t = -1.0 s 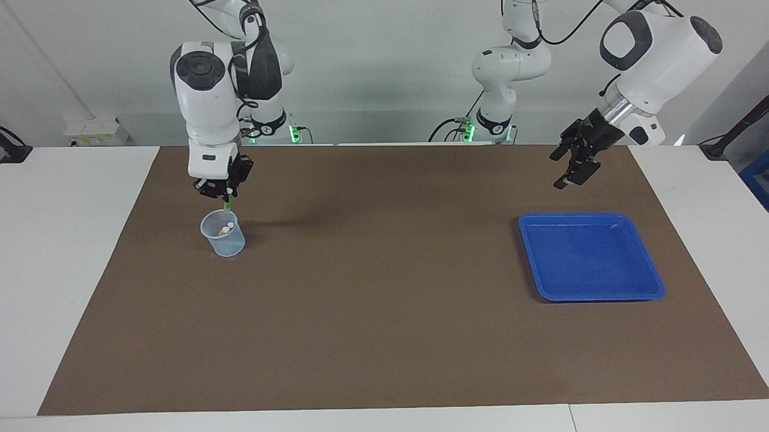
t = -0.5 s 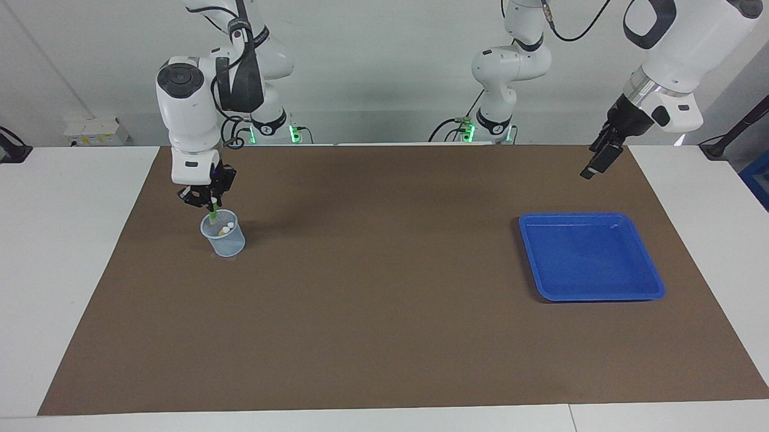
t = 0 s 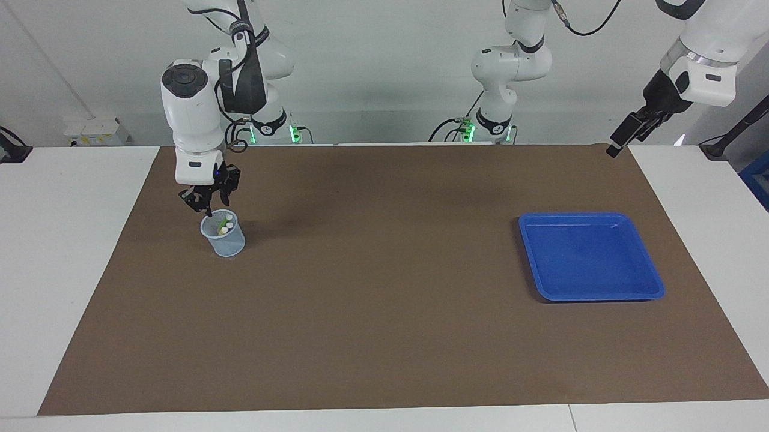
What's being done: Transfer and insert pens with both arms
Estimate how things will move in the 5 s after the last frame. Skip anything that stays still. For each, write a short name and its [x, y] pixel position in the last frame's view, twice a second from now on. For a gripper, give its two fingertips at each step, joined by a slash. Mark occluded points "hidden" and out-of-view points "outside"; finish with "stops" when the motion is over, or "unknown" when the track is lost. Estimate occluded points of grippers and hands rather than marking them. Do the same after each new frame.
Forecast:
robot's left gripper: [616, 150]/[642, 136] [611, 145]/[646, 136] [604, 142]/[641, 135] [605, 141]/[644, 136] [599, 143]/[638, 139] [597, 150]/[636, 146] stops
robot's right gripper: [209, 215]/[226, 205] [207, 187]/[245, 170] [201, 180]/[243, 166] [189, 191]/[232, 182] [197, 191]/[240, 183] [194, 191]/[237, 183] [189, 183]/[233, 176] [169, 180]/[214, 175] stops

